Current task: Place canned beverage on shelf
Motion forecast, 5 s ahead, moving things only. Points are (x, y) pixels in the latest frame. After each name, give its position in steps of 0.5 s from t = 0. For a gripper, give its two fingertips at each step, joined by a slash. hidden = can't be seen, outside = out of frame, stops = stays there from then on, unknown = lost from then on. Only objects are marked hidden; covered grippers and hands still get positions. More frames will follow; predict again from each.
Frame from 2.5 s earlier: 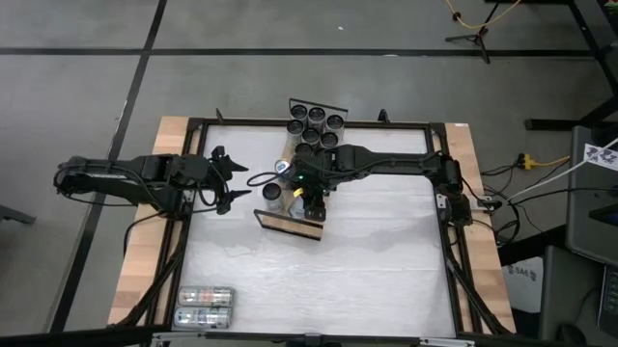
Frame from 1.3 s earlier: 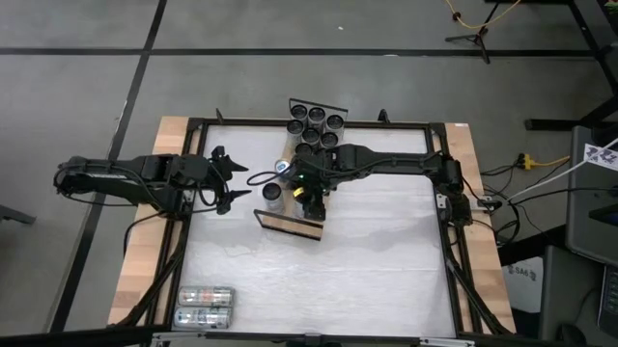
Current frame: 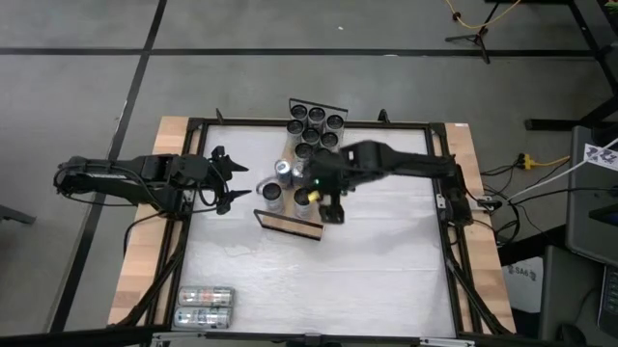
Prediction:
robot's left gripper: (249, 170)/(252, 190) (249, 170)/(252, 190) (249, 171)/(252, 191) (249, 171)/(252, 191) (249, 171)/(252, 191) (249, 170)/(252, 191) (252, 185)/(251, 204) (245, 216)/(239, 234) (241, 239)/(236, 257) (232, 270)/(231, 290) (209, 281)/(211, 301)
robot's right gripper: (320, 207)/(321, 182) (337, 226)/(331, 202) (336, 234)/(327, 211) (324, 230)/(314, 208) (318, 230)/(306, 208) (313, 229)/(301, 207) (315, 227)/(303, 205) (334, 228)/(323, 204) (351, 229)/(345, 205) stops

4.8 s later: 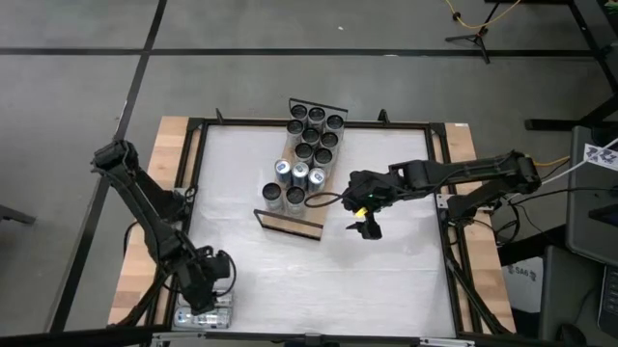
silver can with black top: (206, 296) (206, 296) (206, 296) (204, 284) (202, 264) (201, 249) hidden (204, 208) (195, 191) (194, 177) (197, 179)
robot's left gripper: (218, 281)/(218, 302) (205, 283)/(207, 303) (202, 284)/(204, 305) (205, 280)/(208, 299) (206, 267)/(209, 281) (204, 231)/(205, 245) (215, 217)/(211, 230) (227, 203)/(219, 214) (216, 188)/(208, 198) (212, 170)/(207, 181) (219, 173)/(213, 185)

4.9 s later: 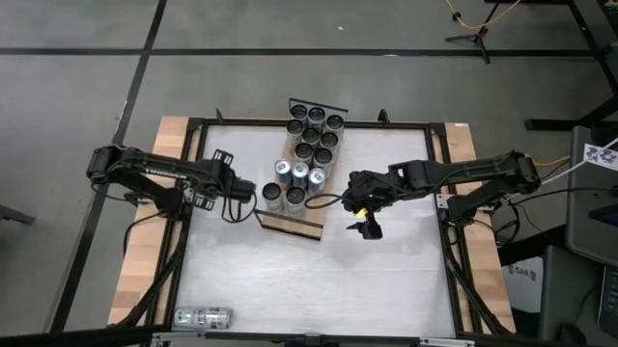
silver can with black top: (195, 177) (204, 183) hidden hidden hidden hidden hidden (221, 201) (223, 206) hidden hidden
robot's left gripper: (216, 169)/(210, 181) (226, 182)/(220, 194) (223, 193)/(217, 204) (224, 192)/(216, 207) (229, 192)/(221, 207) (234, 192)/(226, 209) (233, 186)/(228, 205) (219, 198)/(235, 209) (221, 207)/(241, 205) (216, 226)/(236, 223) (220, 226)/(240, 225)

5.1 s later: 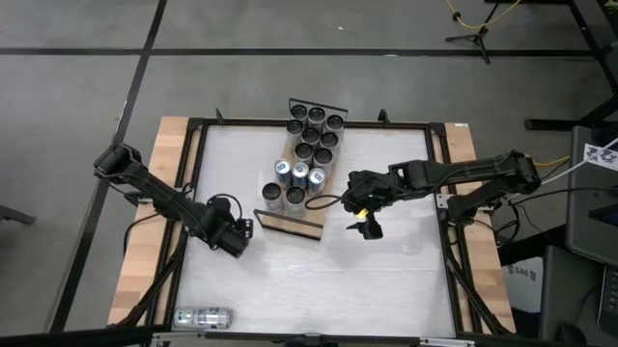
silver can with black top: hidden hidden hidden hidden hidden (211, 231) (211, 231) (213, 226) (228, 201) (233, 178) (236, 171)
robot's left gripper: (220, 227)/(240, 227) (203, 245)/(224, 241) (203, 238)/(223, 233) (199, 228)/(219, 222) (196, 222)/(216, 217) (195, 220)/(216, 217) (196, 222)/(216, 219) (204, 217)/(219, 214) (222, 193)/(235, 192) (230, 165)/(245, 169) (227, 160)/(241, 163)

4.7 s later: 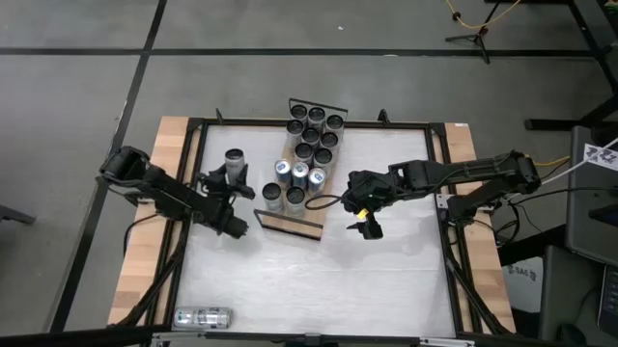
silver can with black top: (236, 169) (236, 172) (236, 175) (233, 179) (232, 191) (241, 218) (258, 242) (272, 249) (276, 244) (280, 238) (284, 233)
robot's left gripper: (232, 160)/(245, 164) (228, 162)/(241, 165) (232, 166)/(245, 170) (231, 167)/(243, 173) (231, 173)/(242, 182) (249, 207)/(254, 219) (268, 230)/(270, 243) (287, 241)/(286, 258) (292, 236)/(290, 256) (295, 226)/(293, 246) (297, 219)/(296, 239)
robot's right gripper: (347, 228)/(343, 204) (347, 228)/(343, 204) (334, 225)/(329, 200) (334, 225)/(329, 200) (328, 224)/(322, 198) (322, 226)/(313, 199) (307, 229)/(296, 199) (302, 244)/(289, 218) (302, 246)/(288, 220) (297, 248)/(282, 222) (294, 248)/(279, 221)

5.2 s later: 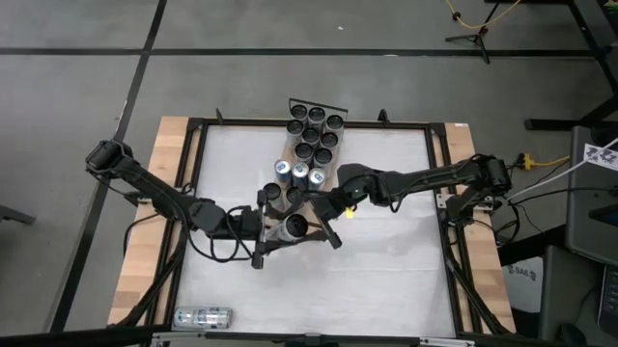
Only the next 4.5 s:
silver can with black top: (286, 231) (287, 228) (294, 225) (294, 213) (294, 205) (294, 206) (290, 199) (270, 163) (258, 141) (259, 141)
robot's left gripper: (298, 218)/(297, 239) (298, 215)/(297, 240) (298, 215)/(297, 239) (297, 198)/(301, 220) (298, 193)/(302, 215) (298, 197)/(302, 214) (298, 194)/(302, 212) (267, 137)/(275, 154) (257, 128)/(266, 141) (259, 129)/(267, 141)
robot's right gripper: (293, 245)/(280, 223) (291, 242)/(281, 224) (293, 237)/(286, 219) (288, 215)/(287, 197) (287, 210)/(288, 192) (287, 212)/(288, 190) (299, 204)/(298, 180) (340, 181)/(340, 155) (339, 176)/(340, 156) (337, 177)/(339, 160)

